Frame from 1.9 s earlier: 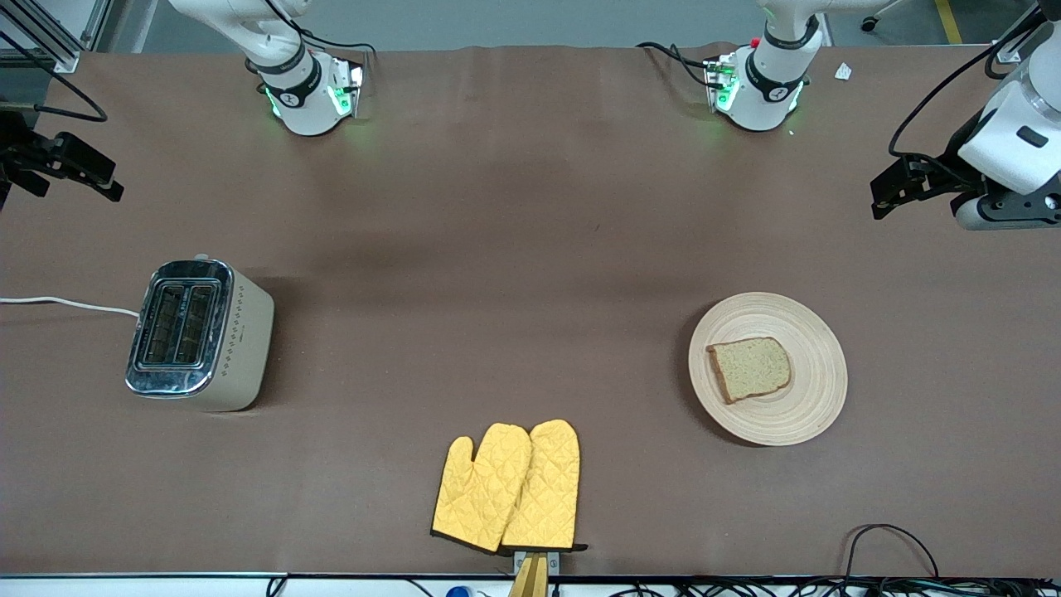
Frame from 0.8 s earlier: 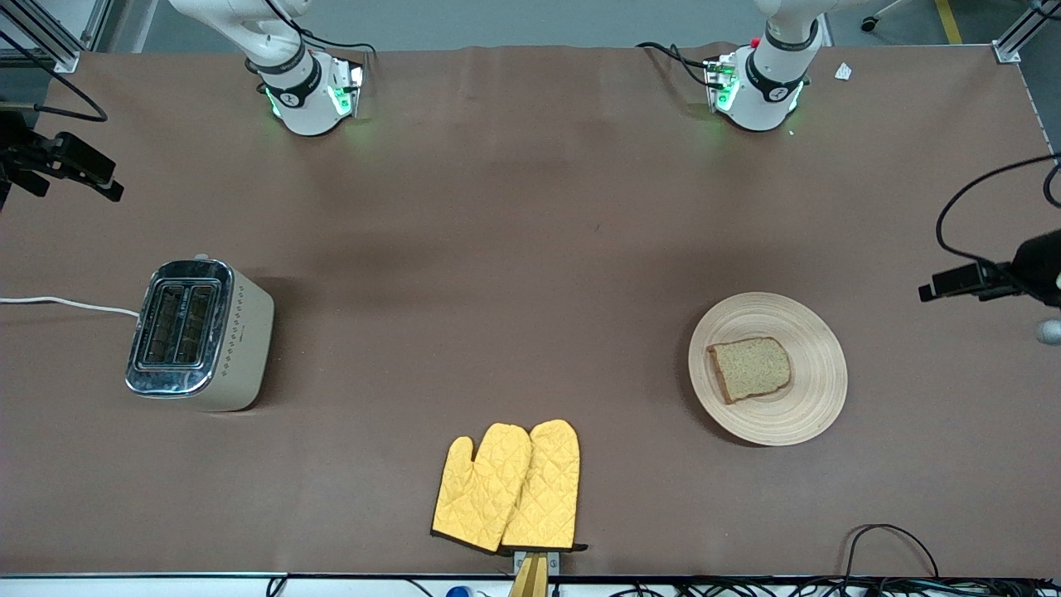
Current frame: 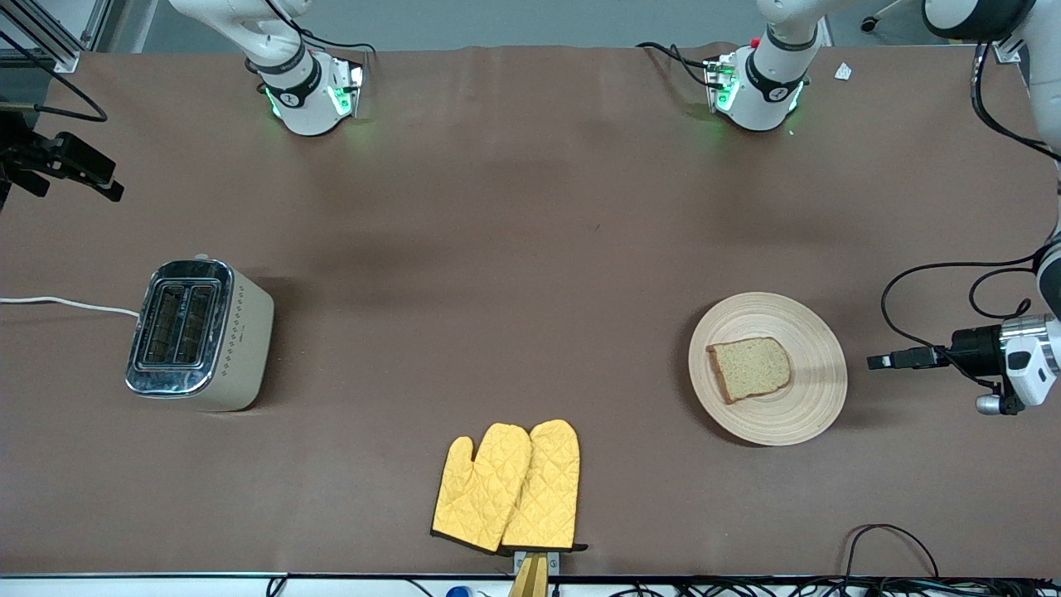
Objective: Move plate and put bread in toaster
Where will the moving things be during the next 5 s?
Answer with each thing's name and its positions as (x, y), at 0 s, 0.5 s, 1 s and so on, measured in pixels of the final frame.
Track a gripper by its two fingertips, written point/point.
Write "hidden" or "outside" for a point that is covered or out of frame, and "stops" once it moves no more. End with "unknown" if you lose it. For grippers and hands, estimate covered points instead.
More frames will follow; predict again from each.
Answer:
round wooden plate: (768, 368) (768, 368) (768, 368) (764, 369) (730, 364) (659, 351) (570, 336) (500, 325) (460, 319) stops
slice of bread: (749, 368) (749, 368) (749, 368) (747, 369) (714, 362) (644, 347) (557, 332) (489, 323) (450, 318) stops
robot's left gripper: (871, 364)/(888, 363) (848, 367)/(856, 368) (834, 365)/(839, 367) (828, 365)/(830, 367) (799, 370)/(800, 371) (741, 358)/(742, 360) (618, 350)/(619, 352) (525, 323)/(528, 325) (522, 319)/(526, 321) (554, 350)/(570, 356) (674, 407)/(700, 405)
robot's right gripper: (50, 189)/(118, 194) (50, 189)/(118, 194) (50, 189)/(118, 194) (50, 189)/(118, 194) (50, 189)/(118, 194) (49, 189)/(117, 194) (47, 189)/(115, 194) (46, 189)/(114, 194) (46, 189)/(114, 194) (46, 189)/(114, 194) (77, 198)/(144, 200)

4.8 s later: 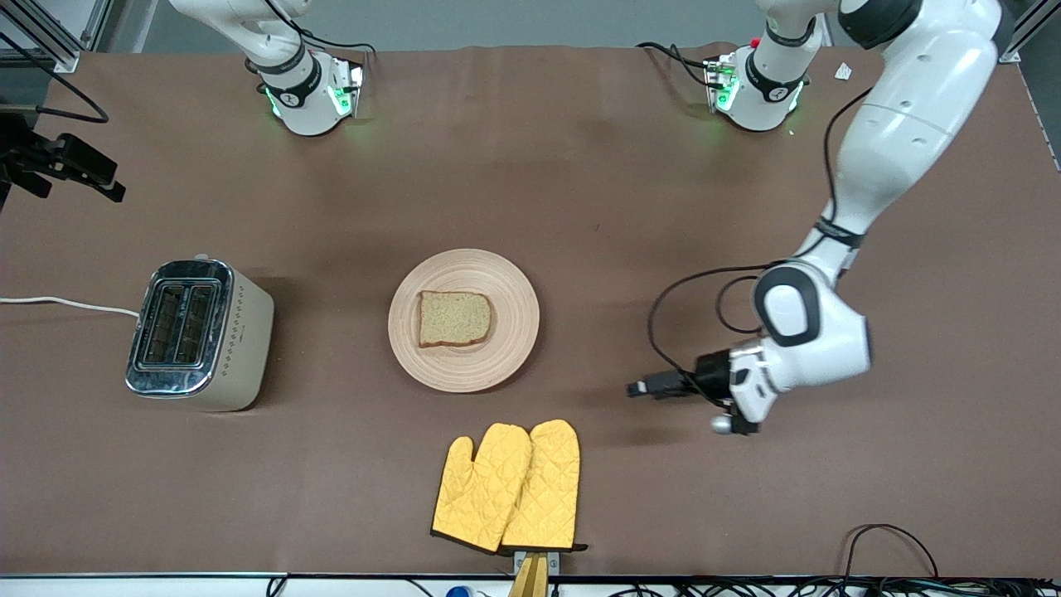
slice of bread: (454, 318) (454, 318) (454, 318) (454, 318) (454, 318) (454, 318) (454, 318) (454, 318) (442, 318) (381, 307) (309, 307)
robot's left gripper: (628, 391)/(651, 393) (709, 412)/(744, 406) (796, 368)/(848, 361) (871, 289)/(936, 278) (893, 220)/(970, 216) (881, 188)/(955, 185) (875, 204)/(948, 201) (867, 205)/(938, 204) (861, 224)/(931, 224) (861, 227)/(931, 227) (853, 227)/(924, 229)
robot's right gripper: (52, 191)/(120, 195) (134, 234)/(196, 232) (279, 281)/(332, 284) (361, 318)/(407, 322) (391, 316)/(435, 322) (413, 324)/(442, 328) (423, 326)/(440, 328) (428, 327)/(436, 328) (418, 324)/(421, 324) (358, 312)/(363, 313) (245, 299)/(250, 299)

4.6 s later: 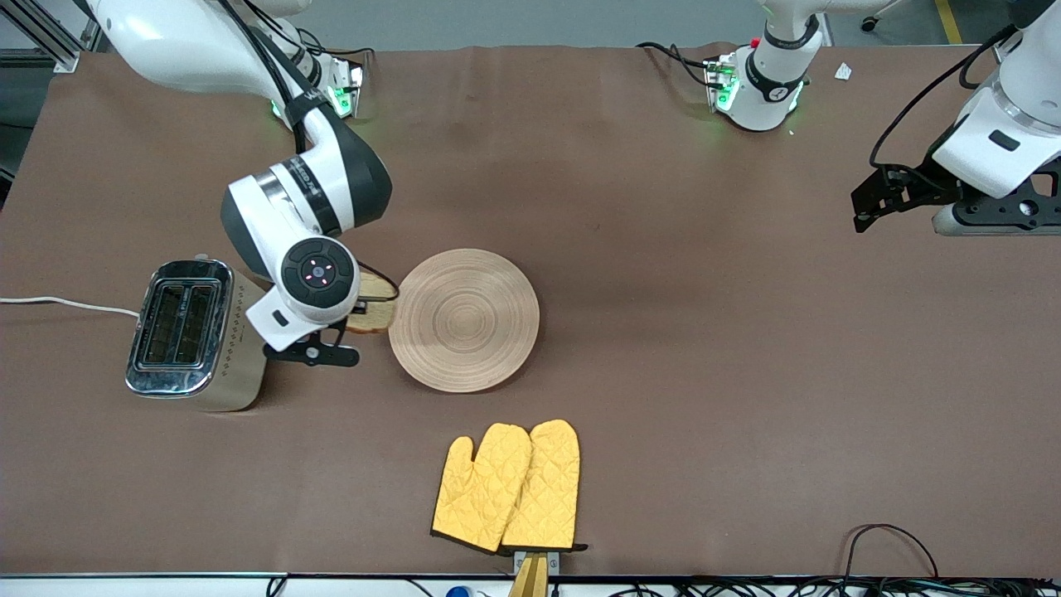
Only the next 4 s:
slice of bread: (358, 302) (289, 309) (219, 315) (153, 322) (172, 324) hidden (191, 328) stops
robot's left gripper: (860, 227)/(932, 227) (852, 228)/(923, 229) (846, 229)/(918, 231) (849, 230)/(920, 232) (842, 236)/(913, 238) (839, 240)/(909, 243) (836, 244)/(905, 247) (840, 243)/(910, 246) (852, 233)/(923, 236)
robot's right gripper: (324, 305)/(329, 306) (206, 301)/(212, 301) (120, 312)/(126, 311) (129, 332)/(132, 332) (156, 333)/(169, 334) (165, 326)/(223, 334) (179, 308)/(243, 320) (92, 274)/(157, 285) (49, 231)/(117, 238)

